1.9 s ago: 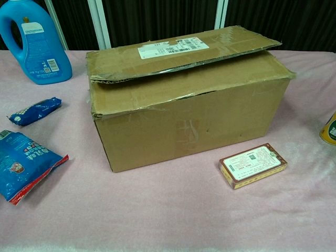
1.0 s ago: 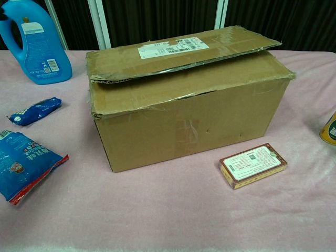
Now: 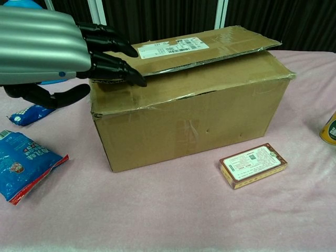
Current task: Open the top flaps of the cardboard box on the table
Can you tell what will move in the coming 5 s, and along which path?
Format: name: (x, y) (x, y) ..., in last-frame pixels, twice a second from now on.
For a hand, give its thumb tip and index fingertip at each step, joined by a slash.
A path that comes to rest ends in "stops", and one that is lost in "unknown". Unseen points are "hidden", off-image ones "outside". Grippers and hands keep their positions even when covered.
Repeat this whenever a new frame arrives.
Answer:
left robot hand: (89, 88)/(145, 85) (90, 93)/(143, 92) (85, 49)/(140, 46) outside outside (22, 7)/(66, 0) outside outside outside outside outside
right robot hand: outside outside outside outside outside outside outside (270, 3)/(260, 2) (185, 12)/(166, 20) (177, 28)/(163, 39) (176, 32)/(166, 44)

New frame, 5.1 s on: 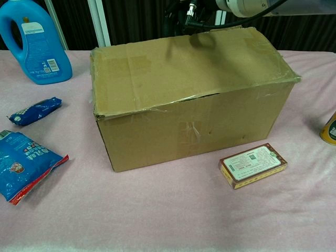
right robot hand: (176, 31)/(168, 43) (181, 15)/(173, 25) outside outside outside outside outside (324, 12)/(310, 22) outside outside outside

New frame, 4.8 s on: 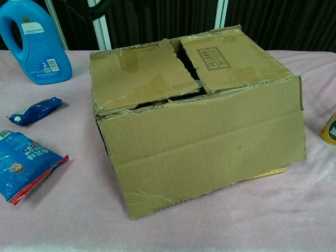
left robot hand: (110, 1)/(148, 7) (169, 31)/(184, 44) (205, 52)/(205, 70) (203, 54)/(198, 73) (199, 44)/(191, 61) (190, 16)/(181, 34) outside outside outside outside outside

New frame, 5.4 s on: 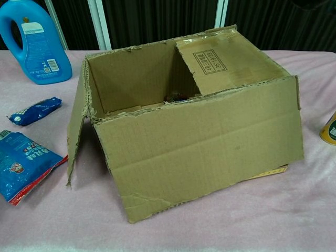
brown cardboard box: (186, 100) (186, 100) (186, 100) (186, 100) (189, 100) (191, 100) (196, 97) (204, 93) (207, 92) stops
right robot hand: (293, 2)/(276, 1) (173, 13)/(155, 46) (161, 57)/(168, 83) (171, 72)/(191, 86) (183, 72)/(202, 81) (185, 58)/(208, 64) (196, 35)/(223, 40) (214, 20)/(241, 23) (222, 13)/(251, 16) (226, 4)/(250, 7) (231, 0)/(252, 2)

